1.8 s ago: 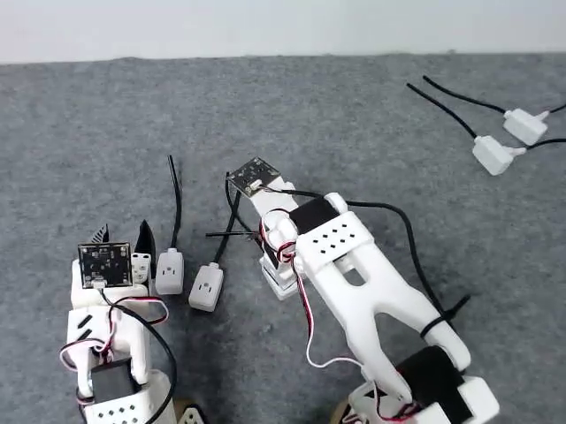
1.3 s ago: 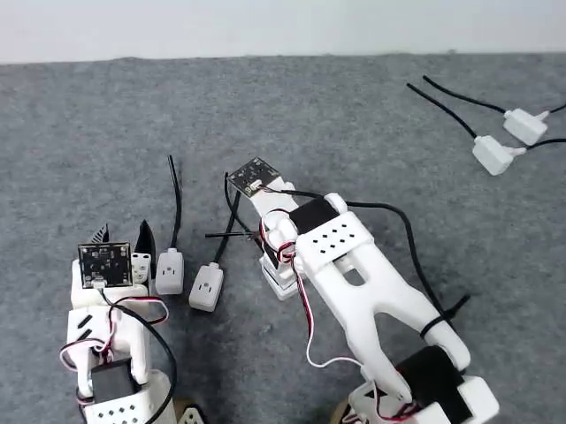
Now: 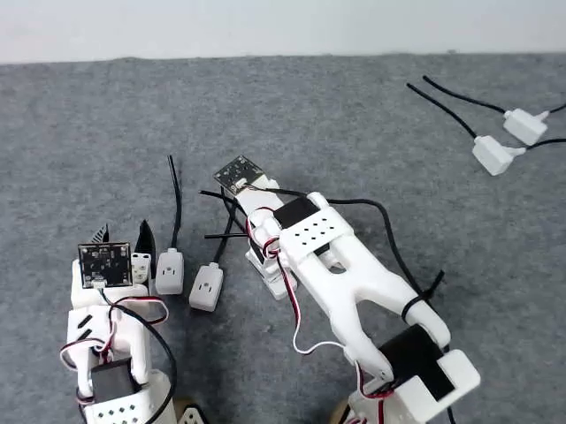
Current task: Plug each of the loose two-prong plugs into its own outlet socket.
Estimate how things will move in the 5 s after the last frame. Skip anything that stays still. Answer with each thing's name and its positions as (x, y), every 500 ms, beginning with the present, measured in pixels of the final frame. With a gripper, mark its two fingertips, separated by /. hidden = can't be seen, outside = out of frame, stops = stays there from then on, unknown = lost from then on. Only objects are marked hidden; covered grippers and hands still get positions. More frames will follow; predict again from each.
white outlet socket with black cord: (267, 238) (273, 238) (274, 238) (267, 238) (263, 244) (260, 249) (257, 253) (254, 252) (253, 251) (250, 248) (248, 245)
white two-prong plug with black cord: (248, 229) (248, 229) (248, 231) (247, 234) (244, 244) (244, 267) (242, 291) (239, 309) (238, 309) (235, 306) (232, 304)
right gripper: (275, 268)/(300, 248) (278, 268)/(302, 248) (279, 270)/(304, 251) (277, 273)/(302, 254) (277, 276)/(302, 256) (281, 278)/(305, 258) (284, 280)/(308, 260) (285, 284)/(310, 261) (279, 287)/(303, 264) (274, 281)/(297, 259) (270, 275)/(290, 254)

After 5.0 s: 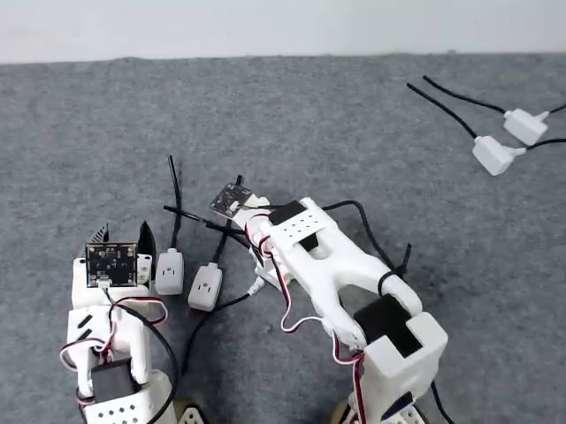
white outlet socket with black cord: (248, 245) (263, 218) (375, 173) (473, 107) (465, 116) (462, 108) stops
white two-prong plug with black cord: (232, 304) (244, 281) (341, 242) (420, 163) (430, 143) stops
left gripper: (107, 223)/(145, 221) (109, 225)/(146, 223) (109, 225)/(146, 223) (109, 225)/(146, 223) (109, 225)/(146, 223) (109, 225)/(146, 223) (110, 225)/(147, 223) (118, 226)/(154, 225) (143, 230)/(179, 236) (145, 233)/(180, 239) (146, 235)/(180, 241)
right gripper: (270, 275)/(290, 254) (284, 251)/(304, 230) (393, 220)/(419, 203) (476, 157)/(504, 143) (467, 138)/(492, 124) (453, 146)/(480, 131) (390, 215)/(417, 198) (336, 271)/(363, 253) (323, 276)/(351, 257) (322, 271)/(350, 251) (319, 274)/(345, 254)

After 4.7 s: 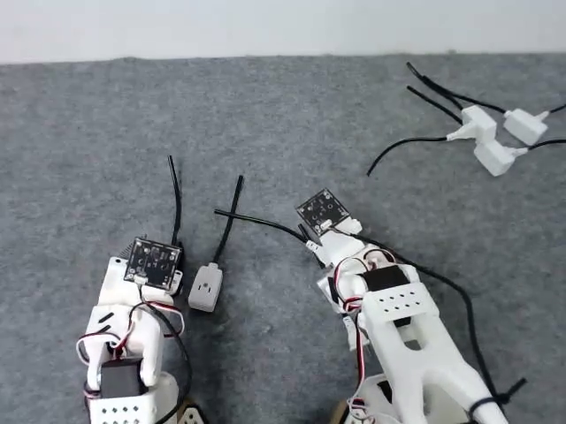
white two-prong plug with black cord: (291, 235) (291, 235) (291, 235) (291, 235) (279, 244) (271, 236) (271, 235) (295, 256) (304, 261) (313, 265) (311, 267)
white two-prong plug with black cord: (341, 303) (341, 303) (341, 303) (341, 303) (335, 300) (314, 282) (295, 269) (311, 278) (313, 277) stops
right gripper: (322, 272)/(349, 253) (317, 276)/(342, 254) (312, 269)/(335, 250) (307, 262)/(328, 245) (306, 259)/(317, 250) (297, 248)/(308, 239) (298, 250)/(309, 241) (317, 272)/(328, 263) (328, 280)/(338, 271) (336, 286)/(347, 277) (332, 290)/(343, 281)

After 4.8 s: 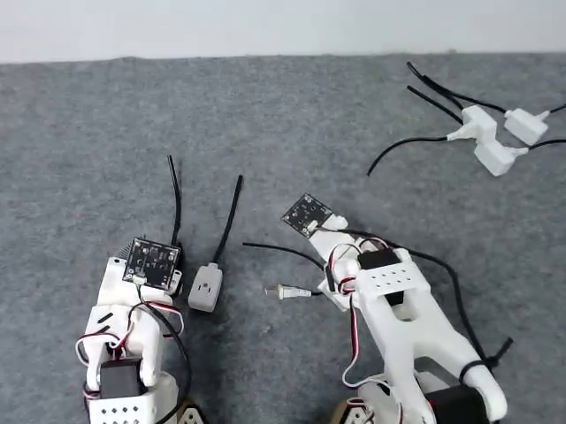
white two-prong plug with black cord: (314, 263) (307, 272) (306, 266) (306, 255) (364, 266) (422, 276) (447, 292) (465, 309) (482, 323) (495, 327) (499, 330)
right gripper: (336, 286)/(347, 277) (326, 295)/(336, 286) (321, 283)/(332, 274) (317, 265)/(328, 256) (374, 243)/(386, 236) (430, 221)/(443, 216) (459, 240)/(471, 238) (480, 268)/(492, 271) (497, 295)/(507, 302) (493, 314)/(502, 322) (490, 314)/(500, 323)

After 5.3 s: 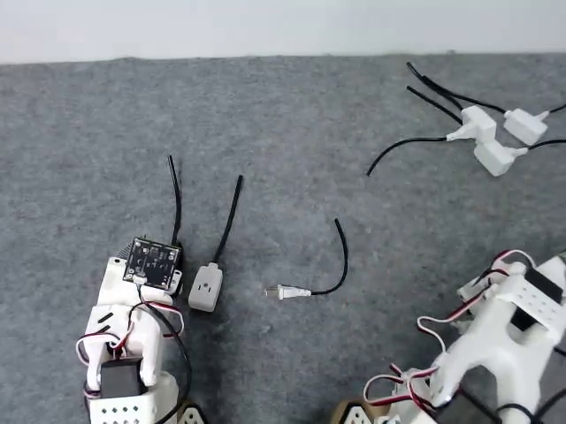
right gripper: (487, 314)/(498, 324) (486, 314)/(498, 325) (484, 314)/(497, 329) (482, 314)/(496, 329) (477, 315)/(490, 331) (472, 317)/(486, 332) (475, 317)/(488, 333) (488, 319)/(500, 335) (498, 320)/(509, 335) (507, 321)/(517, 336) (515, 322)/(524, 337)

